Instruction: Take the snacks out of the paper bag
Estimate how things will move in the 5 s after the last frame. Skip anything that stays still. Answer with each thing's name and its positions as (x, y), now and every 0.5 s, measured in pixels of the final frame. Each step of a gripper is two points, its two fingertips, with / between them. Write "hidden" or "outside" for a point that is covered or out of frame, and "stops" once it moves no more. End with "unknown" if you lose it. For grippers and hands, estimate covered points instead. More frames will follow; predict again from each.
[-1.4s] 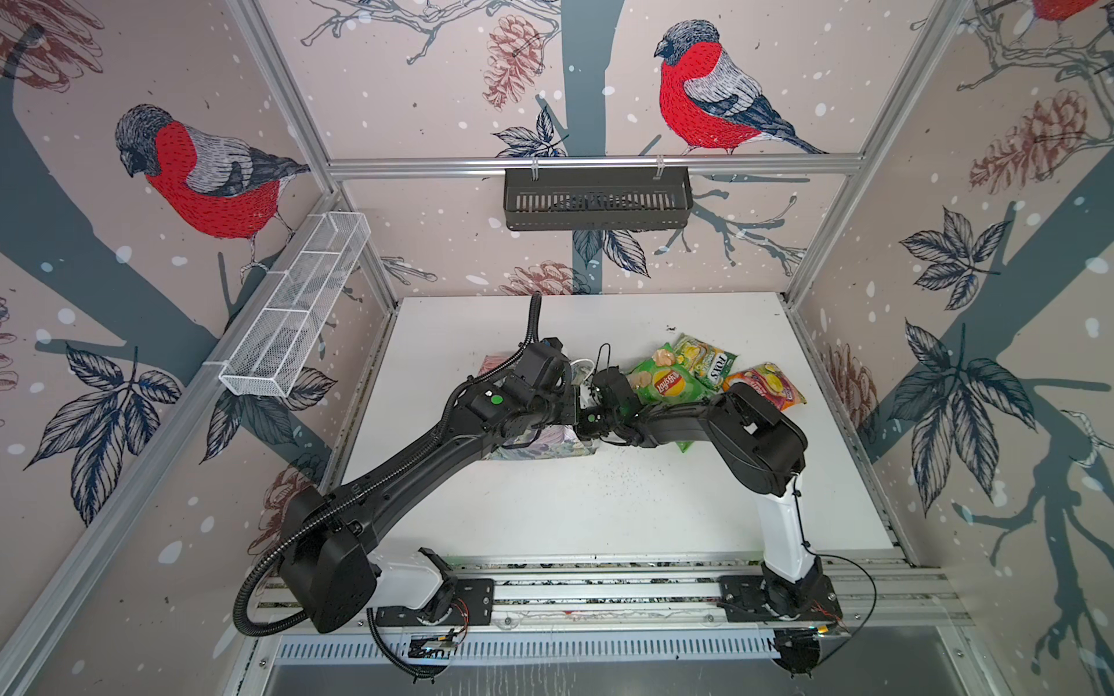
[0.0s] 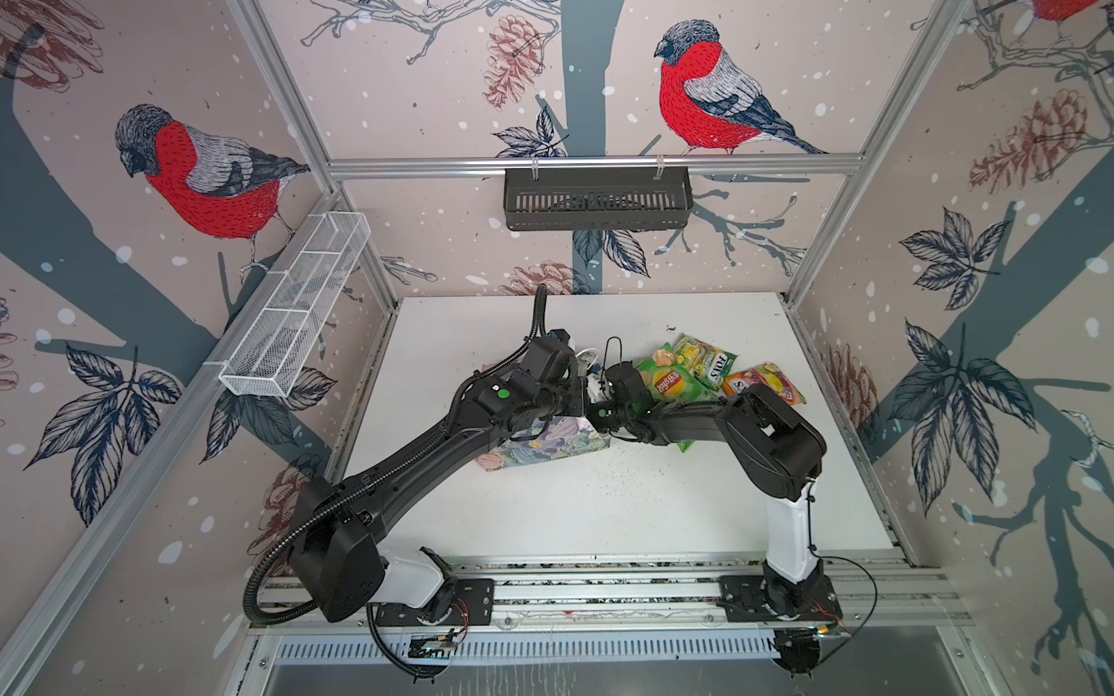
patterned paper bag: (543, 414) (550, 406) (555, 396) (550, 387) (537, 382) (538, 375) (541, 366) (531, 360) stops
purple snack pouch: hidden hidden (580, 380) (574, 367) (568, 349) (584, 320) (617, 296) (651, 303) (618, 339) (599, 358) (594, 363)
robot's left gripper: (581, 393)/(583, 393) (576, 382)/(577, 382) (572, 371)/(573, 371) (552, 359)/(553, 359) (545, 358)/(546, 358) (540, 354)/(541, 354) (533, 341)/(534, 341) (501, 348)/(503, 347) (488, 346)/(499, 342) (465, 332)/(482, 326) (448, 328)/(466, 323)
robot's right gripper: (555, 421)/(555, 421) (565, 405)/(566, 405) (574, 392)/(574, 392) (573, 369)/(573, 369) (570, 350)/(570, 350) (581, 323)/(582, 323) (640, 274)/(640, 274) (659, 296)/(660, 296) (624, 337)/(624, 337) (604, 348)/(605, 347) (594, 357)/(600, 356)

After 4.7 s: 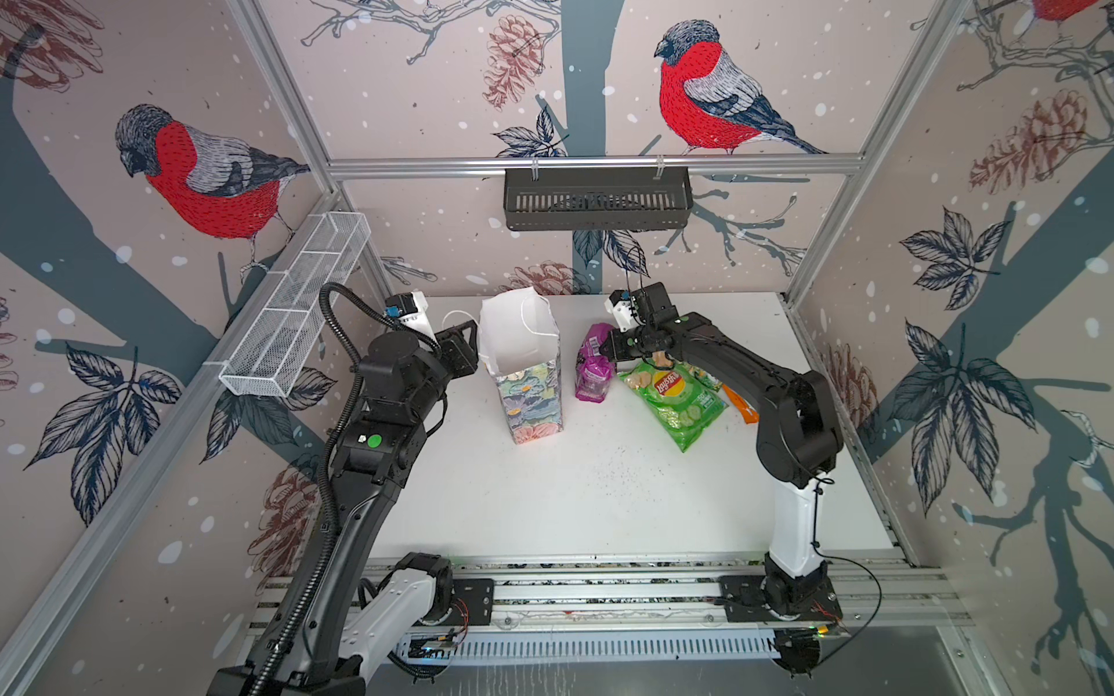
robot's left gripper: (457, 329)/(474, 323) (447, 328)/(465, 322) (442, 331)/(460, 326) (434, 344)/(456, 337) (422, 376)/(449, 368) (417, 408)/(461, 397) (420, 403)/(464, 393) stops
robot's right gripper: (600, 351)/(600, 351) (595, 357)/(606, 356) (629, 319)/(642, 318) (750, 329)/(772, 336) (784, 362)/(808, 373) (785, 363)/(811, 374) (769, 378)/(799, 389) (758, 391)/(788, 399) (737, 385)/(780, 393) stops

